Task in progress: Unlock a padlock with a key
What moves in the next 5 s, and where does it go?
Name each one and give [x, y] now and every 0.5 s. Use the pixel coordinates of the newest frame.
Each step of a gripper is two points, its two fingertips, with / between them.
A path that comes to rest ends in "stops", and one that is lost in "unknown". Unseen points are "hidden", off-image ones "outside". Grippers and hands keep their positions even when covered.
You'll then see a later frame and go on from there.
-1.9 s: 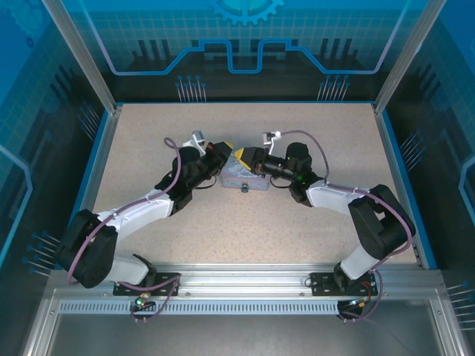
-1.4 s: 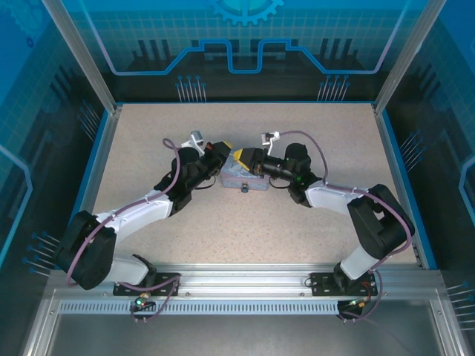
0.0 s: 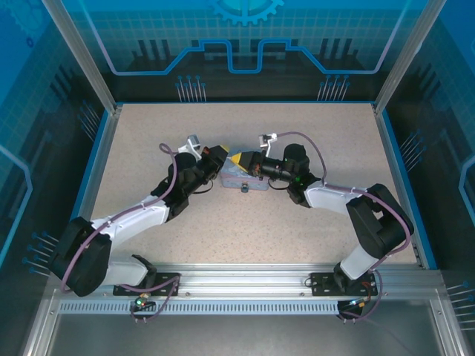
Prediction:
blue and pink tin box: [246, 168] [246, 168] [246, 168] [246, 168] [241, 166] [236, 165] [233, 163] stops
small blue padlock: [245, 188] [245, 188] [245, 188] [245, 188] [241, 186] [236, 185] hidden hidden hidden [228, 178] [227, 177]
robot's left gripper: [225, 146]/[225, 146] [204, 151]/[214, 142] [222, 185]/[243, 186] [224, 194]/[246, 198] [225, 191]/[247, 197] [222, 188]/[244, 193] [226, 181]/[248, 187] [229, 177]/[251, 181] [230, 177]/[248, 178] [231, 177]/[246, 175] [229, 177]/[240, 174]
robot's right gripper: [235, 155]/[235, 155] [246, 159]/[246, 159] [270, 158]/[270, 158] [267, 162]/[267, 162] [256, 156]/[256, 156] [252, 155]/[252, 155] [249, 157]/[249, 157] stops

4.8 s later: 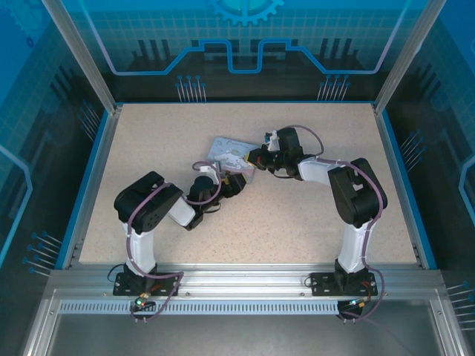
blue and pink tin box: [232, 159] [232, 159] [232, 159] [232, 159] [233, 161] [234, 165] [235, 167] [237, 168] [239, 170] stops
small blue padlock: [227, 177] [227, 177] [227, 177] [228, 177] [230, 178] [232, 180] [233, 181] [239, 177] stops
robot's left gripper: [231, 177]/[244, 173] [228, 178]/[236, 175] [228, 179]/[233, 177] [230, 178]/[231, 178] [231, 180]/[232, 179] [231, 183]/[232, 182] [232, 184]/[233, 183] [239, 179]/[239, 178] [238, 174]/[239, 173] stops
robot's right gripper: [248, 158]/[248, 158] [248, 158]/[248, 158] [248, 158]/[248, 158] [247, 158]/[247, 158] [249, 156]/[249, 156] [252, 157]/[252, 157] [268, 183]/[268, 183] [266, 188]/[266, 188] [266, 183]/[266, 183] [261, 185]/[261, 185] [256, 179]/[256, 179]

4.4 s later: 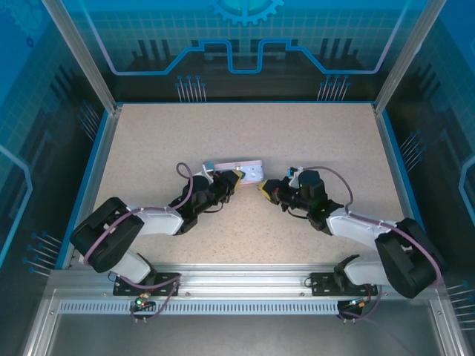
robot's right gripper: [262, 184]/[262, 184] [256, 178]/[256, 178] [256, 180]/[256, 180] [255, 179]/[255, 179] [254, 179]/[254, 179] [253, 177]/[253, 177] [252, 177]/[252, 177] [250, 176]/[250, 176] [246, 175]/[246, 175] stops

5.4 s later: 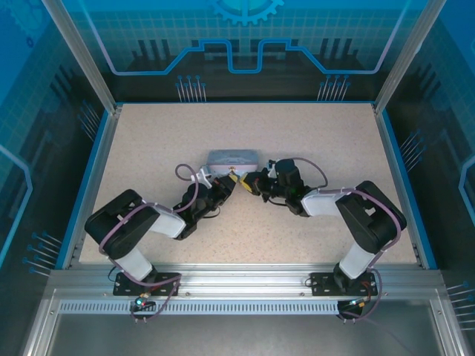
blue and pink tin box: [232, 166] [230, 165] [227, 166] [227, 167] [227, 169] [228, 171] [228, 172] [222, 167] [219, 165] stops
small blue padlock: [237, 177] [237, 177] [234, 178] [231, 179] [231, 182] [231, 186] [232, 191] [231, 188] [230, 187] stops
small metal keys on a ring: [241, 179] [242, 179] [241, 179] [238, 180] [238, 184] [239, 189] [240, 195] [238, 194] [237, 193] hidden hidden
robot's left gripper: [235, 177]/[235, 176] [236, 176]/[236, 176] [238, 183]/[238, 183] [244, 192]/[244, 192] [232, 188]/[236, 186] [226, 180]/[229, 176] [214, 170]/[222, 164] [204, 177]/[220, 169] [201, 179]/[217, 170] stops
robot's right gripper: [243, 178]/[243, 178] [243, 175]/[243, 175] [243, 176]/[243, 176] [239, 176]/[239, 176] [239, 178]/[239, 178] [239, 179]/[243, 188] [239, 183]/[245, 191] [228, 165]/[235, 171] [239, 187]/[248, 189] [234, 189]/[243, 187] [233, 190]/[241, 188]

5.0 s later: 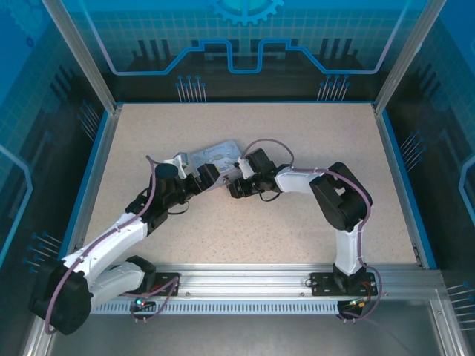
blue and pink tin box: [217, 165] [217, 165] [218, 165] [218, 165] [219, 165] [222, 166] [224, 164] [227, 163] [228, 162] stops
small blue padlock: [229, 185] [228, 186] [228, 187] [229, 188] [230, 188] [231, 187] [233, 185] [235, 183] [237, 181] [239, 178] [244, 175]
small metal keys on a ring: hidden hidden hidden [232, 196] [231, 196] [231, 196] [231, 194] [232, 193] [234, 191] [236, 188] [240, 184]
robot's left gripper: [200, 177]/[216, 167] [200, 176]/[216, 166] [199, 176]/[215, 166] [199, 176]/[214, 166] [193, 179]/[210, 168] [185, 182]/[205, 171] [183, 183]/[205, 172] [184, 180]/[206, 171] stops
robot's right gripper: [233, 190]/[241, 188] [231, 191]/[237, 189] [233, 190]/[234, 190] [233, 191]/[233, 191] [234, 189]/[234, 189] [234, 190]/[234, 190] [235, 187]/[235, 187] [238, 186]/[238, 186] [241, 185]/[241, 185] [242, 181]/[242, 181] [245, 174]/[245, 174]

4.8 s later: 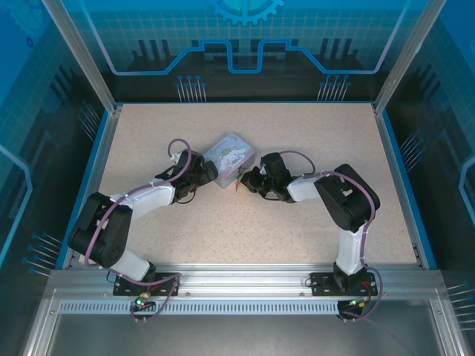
small blue padlock: [240, 177] [249, 172] [263, 168] [295, 169] [300, 173] stops
small metal keys on a ring: [237, 186] [244, 180] [257, 175] [289, 176] [294, 179] stops
robot's left gripper: [186, 177]/[209, 168] [186, 180]/[208, 171] [186, 180]/[209, 171] [188, 171]/[210, 161] [177, 166]/[200, 156] [156, 166]/[183, 157] [148, 181]/[176, 176] [147, 175]/[175, 173] [134, 172]/[161, 166] [142, 169]/[168, 165] [150, 163]/[176, 161]
robot's right gripper: [243, 178]/[243, 178] [248, 172]/[248, 172] [266, 170]/[266, 170] [296, 172]/[297, 174] [311, 172]/[319, 187] [320, 160]/[336, 176] [340, 166]/[359, 184] [333, 164]/[359, 175] [338, 156]/[364, 166] [326, 165]/[353, 170] [315, 166]/[341, 167]

